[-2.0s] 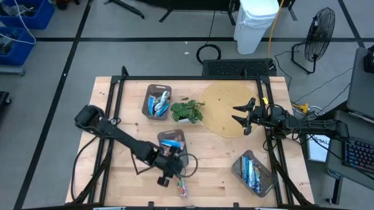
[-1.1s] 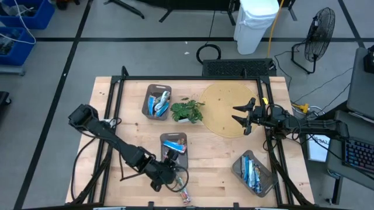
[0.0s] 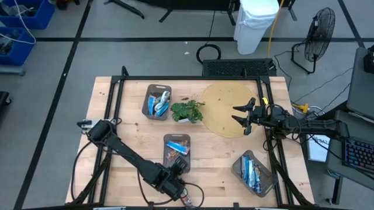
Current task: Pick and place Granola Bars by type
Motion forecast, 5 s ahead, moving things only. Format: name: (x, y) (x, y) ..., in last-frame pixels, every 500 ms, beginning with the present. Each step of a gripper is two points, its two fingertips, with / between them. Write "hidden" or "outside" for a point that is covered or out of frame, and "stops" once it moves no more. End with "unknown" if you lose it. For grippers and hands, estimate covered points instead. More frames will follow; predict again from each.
gray plastic bin: (176, 153) (178, 150) (178, 150) (178, 150) (178, 150) (178, 150) (178, 150) (176, 152) (171, 153) (167, 151) (167, 150)
pink and silver granola bar: (185, 194) (183, 192) (183, 192) (183, 192) (183, 192) (183, 192) (183, 192) (175, 187) (167, 184) stops
blue granola bar: (178, 148) (178, 143) (178, 143) (178, 143) (178, 143) (178, 143) (178, 143) (178, 146) (170, 154) (166, 158) (166, 157)
brown granola bar: (177, 151) (178, 147) (178, 147) (178, 147) (178, 147) (178, 147) (178, 147) (177, 150) (170, 157) (166, 159) (166, 159)
robot's left gripper: (182, 171)/(179, 175) (175, 139)/(175, 145) (162, 130)/(165, 135) (168, 182)/(168, 182) (177, 199)/(177, 199) (183, 191)/(183, 191) (181, 185)/(181, 185) (169, 184)/(169, 184) (161, 182)/(161, 182) (160, 178)/(160, 178) (163, 177)/(161, 184)

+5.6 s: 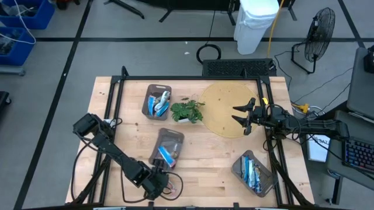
pink and silver granola bar: (164, 185) (165, 185) (165, 185) (167, 190) (172, 184) (172, 161) (160, 142) (151, 122) (151, 104) (153, 101) (156, 114)
robot's left gripper: (164, 177)/(162, 184) (165, 176)/(164, 183) (165, 181)/(164, 182) (168, 187)/(168, 187) (170, 179)/(170, 179) (168, 150)/(168, 150) (157, 140)/(157, 140) (151, 118)/(151, 118) (150, 100)/(150, 100) (150, 94)/(150, 94) (155, 114)/(155, 114)

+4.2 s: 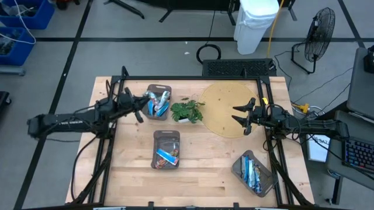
pink and silver granola bar: (152, 98) (154, 104) (158, 120) (165, 136) (169, 146) stops
robot's left gripper: (151, 97)/(151, 97) (153, 102)/(153, 102) (157, 120)/(157, 120) (164, 138)/(164, 138) (165, 145)/(165, 145) (163, 145)/(163, 145) (165, 146)/(165, 147) (165, 142)/(166, 145) (154, 122)/(155, 125) (150, 120)/(150, 123) (147, 120)/(148, 123)

